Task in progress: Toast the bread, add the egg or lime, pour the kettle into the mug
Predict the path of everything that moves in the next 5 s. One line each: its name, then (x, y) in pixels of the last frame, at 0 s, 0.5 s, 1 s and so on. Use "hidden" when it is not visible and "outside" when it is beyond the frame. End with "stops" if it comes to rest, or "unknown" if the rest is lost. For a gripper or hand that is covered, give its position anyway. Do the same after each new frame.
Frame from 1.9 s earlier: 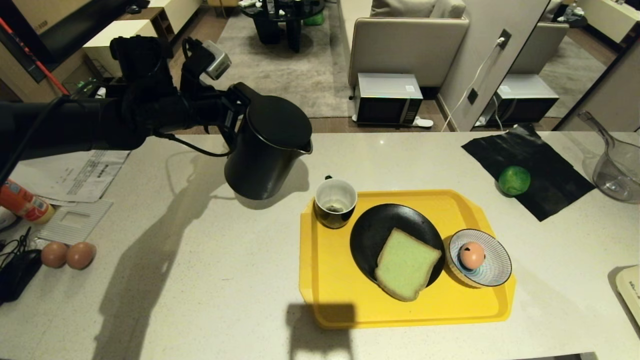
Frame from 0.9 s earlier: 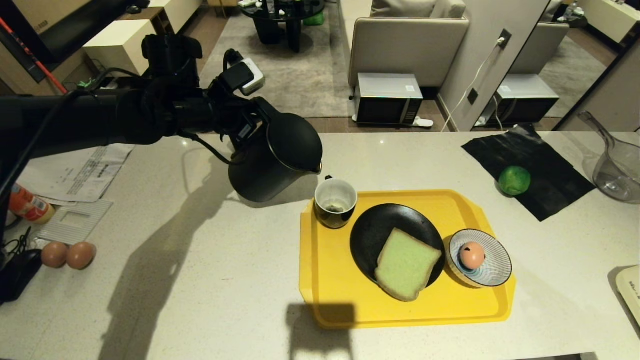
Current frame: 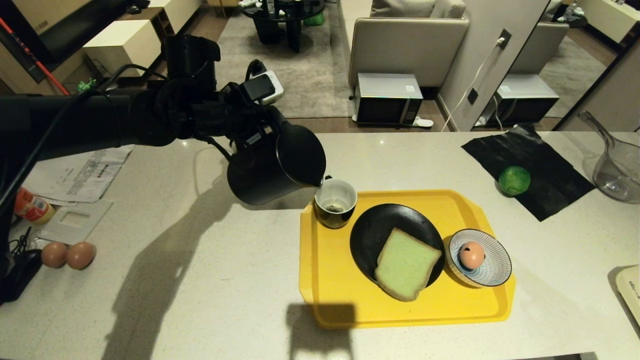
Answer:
robot's left gripper: (256, 115) (254, 115) (250, 116) (248, 113) (247, 110) (250, 106) (250, 104) (250, 103) (250, 104) (246, 109) (247, 110)

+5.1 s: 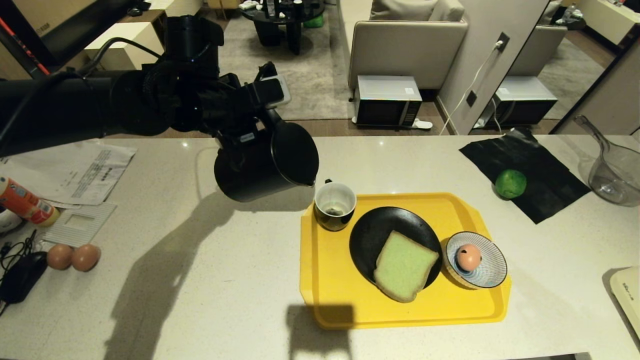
black electric kettle: (265, 157) (268, 158) (268, 157) (270, 152) (271, 145) (269, 142) (265, 141) (259, 146) (279, 144) (296, 147) (301, 149)
robot's left gripper: (247, 110) (248, 111) (249, 111) (249, 104) (243, 97) (244, 92) (240, 93) (243, 101) (267, 102) (280, 104) (285, 105)

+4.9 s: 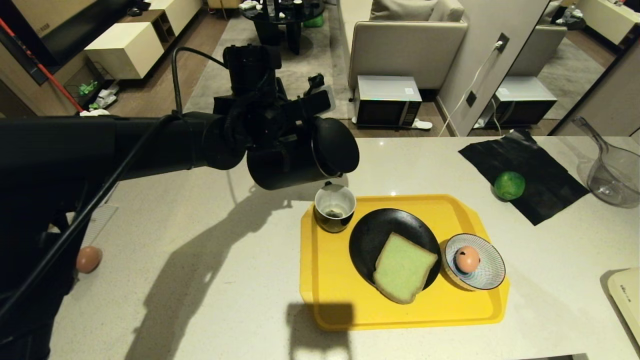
black electric kettle: (300, 149) (305, 149) (304, 146) (291, 126) (286, 105) (274, 119) (266, 137) (250, 152) (252, 162) (255, 167) (258, 171)
robot's left gripper: (284, 105) (288, 105) (286, 100) (265, 78) (242, 55) (212, 88) (208, 119) (193, 140) (198, 152) (203, 161) (208, 170)

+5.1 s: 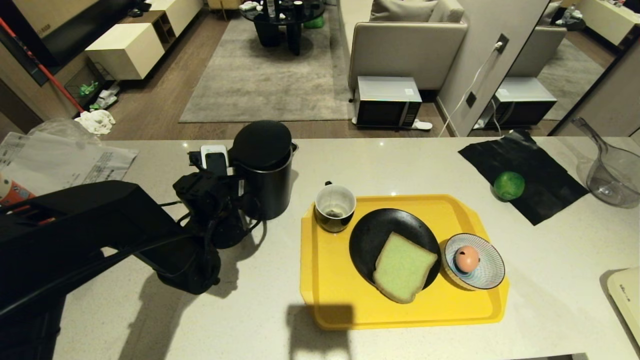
robot's left gripper: (209, 171) (212, 172) (214, 184) (212, 200) (237, 196) (244, 171) (227, 155) (168, 182) (63, 311) outside outside

